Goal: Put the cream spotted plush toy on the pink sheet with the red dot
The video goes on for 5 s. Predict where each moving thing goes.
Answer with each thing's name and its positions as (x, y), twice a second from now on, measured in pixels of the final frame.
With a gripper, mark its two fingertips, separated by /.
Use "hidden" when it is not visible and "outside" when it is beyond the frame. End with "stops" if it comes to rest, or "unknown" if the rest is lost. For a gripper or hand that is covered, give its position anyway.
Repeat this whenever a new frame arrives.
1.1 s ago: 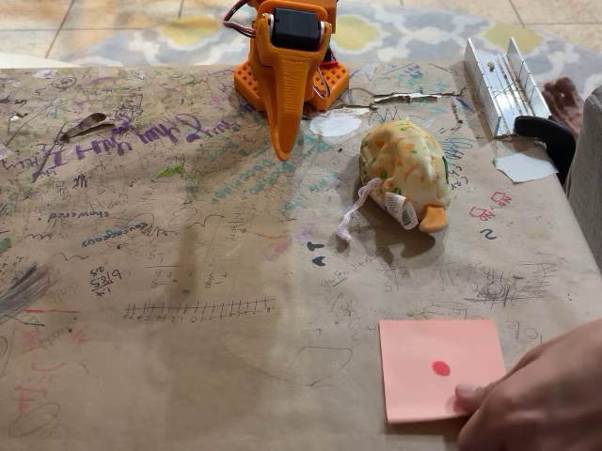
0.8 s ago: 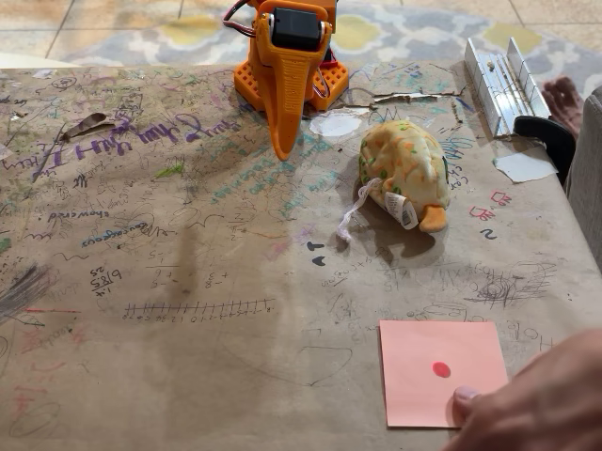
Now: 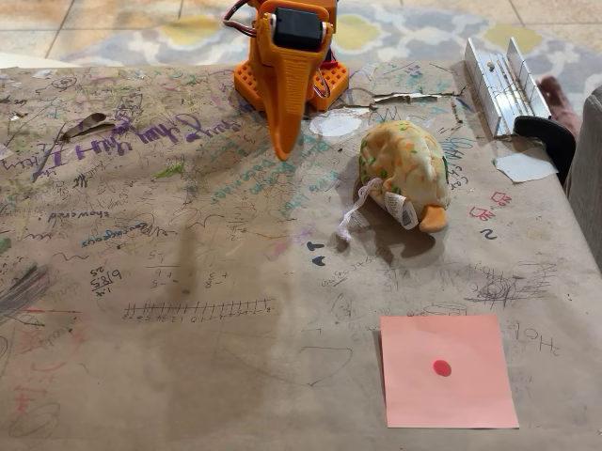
cream spotted plush toy: (404, 174) (404, 174) (404, 174) (405, 174) (398, 158) (359, 112) hidden hidden hidden (446, 301) (446, 301)
white piece of yarn: (356, 208) (356, 208) (356, 208) (352, 206) (347, 209) (351, 218) (375, 257) stops
orange robot gripper: (283, 160)/(285, 153) (286, 160)/(289, 153) (301, 163)/(322, 153) (339, 166)/(410, 161) (361, 154)/(403, 154) (329, 96)/(373, 92) outside outside outside (373, 116)/(437, 86) (340, 161)/(340, 153)

